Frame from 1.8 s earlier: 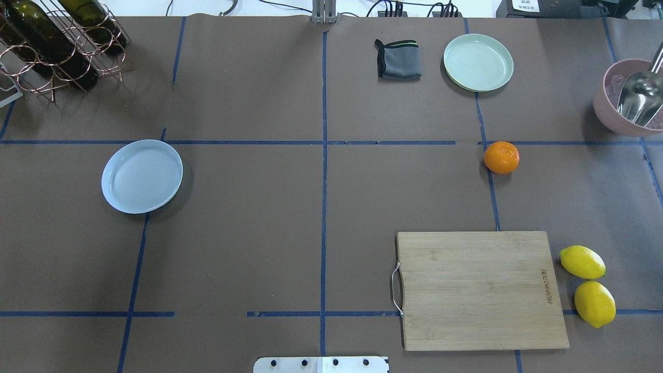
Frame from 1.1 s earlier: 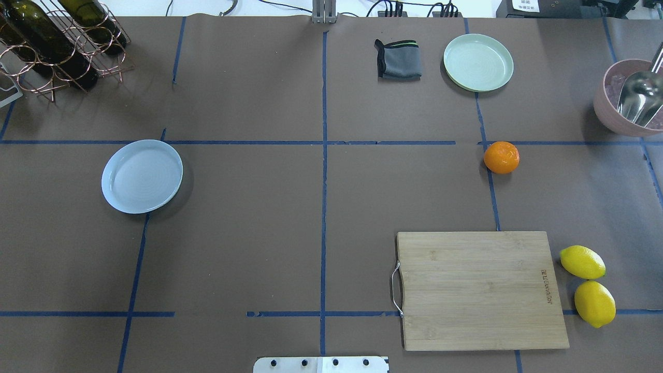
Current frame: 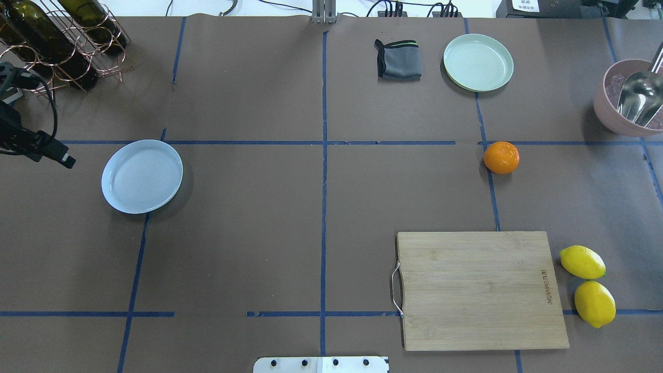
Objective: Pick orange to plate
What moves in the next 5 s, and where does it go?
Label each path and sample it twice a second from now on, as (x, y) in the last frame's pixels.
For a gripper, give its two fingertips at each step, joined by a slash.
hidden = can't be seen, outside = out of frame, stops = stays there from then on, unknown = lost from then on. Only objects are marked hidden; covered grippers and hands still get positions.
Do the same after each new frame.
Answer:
light blue plate: (142, 176) (142, 176) (142, 176) (142, 176) (146, 182) (194, 170) (274, 157) (324, 169) stops
robot's left gripper: (40, 158)/(70, 165) (77, 173)/(108, 177) (84, 178)/(112, 182) (93, 181)/(113, 184) (105, 184)/(112, 185) (146, 162)/(147, 162) (247, 167)/(248, 167) (285, 175)/(286, 175) (278, 180)/(293, 176) (251, 183)/(284, 175) (250, 183)/(283, 175)
robot's right gripper: outside outside outside outside outside outside outside outside (661, 145)/outside (555, 147)/(587, 141) (499, 140)/(532, 136)

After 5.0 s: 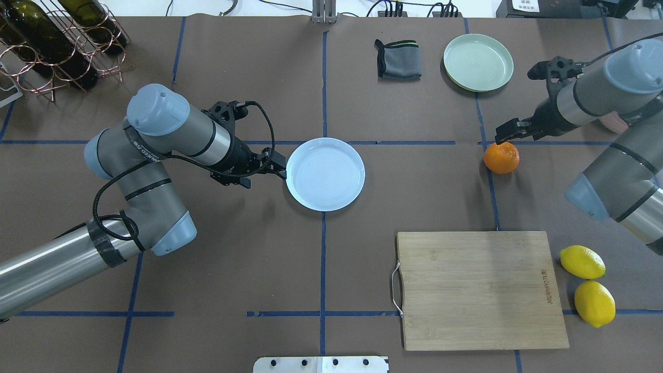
orange: (501, 157) (501, 157) (501, 157) (501, 157) (501, 157) (498, 157) (469, 153) (399, 159) (347, 172) (332, 171) (331, 172)
robot's left gripper: (250, 183)/(283, 175) (251, 183)/(284, 175) (251, 183)/(283, 175) (250, 183)/(283, 175) (250, 183)/(283, 175) (250, 183)/(283, 175) (250, 179)/(283, 171) (239, 175)/(272, 167) stops
robot's right gripper: (498, 141)/(531, 136) (491, 144)/(520, 141) (488, 147)/(519, 143) (483, 153)/(518, 149) (484, 159)/(518, 155) (483, 159)/(511, 155) (458, 149)/(487, 148) (374, 155)/(404, 162) (330, 165)/(360, 175) (319, 164)/(348, 174) (318, 165)/(347, 175)

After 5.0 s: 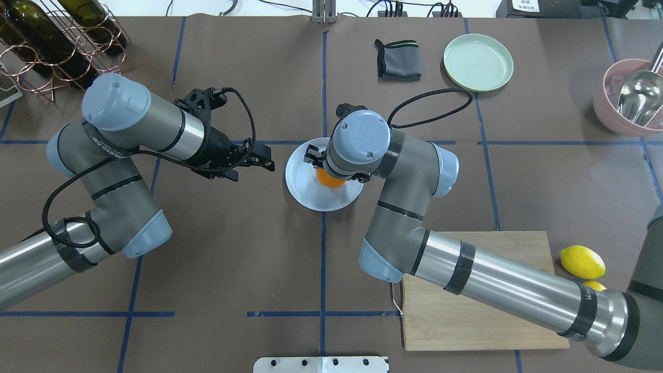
robot's left gripper: (238, 176)/(271, 167) (238, 176)/(271, 167) (238, 176)/(271, 167) (229, 178)/(262, 169) (197, 172)/(230, 168) (101, 161)/(132, 170) outside outside outside outside outside
robot's right gripper: (318, 164)/(347, 175) (315, 163)/(344, 174) (310, 161)/(345, 173) (323, 149)/(359, 163) (449, 127)/(488, 138) (598, 122)/(637, 120) outside outside outside outside outside

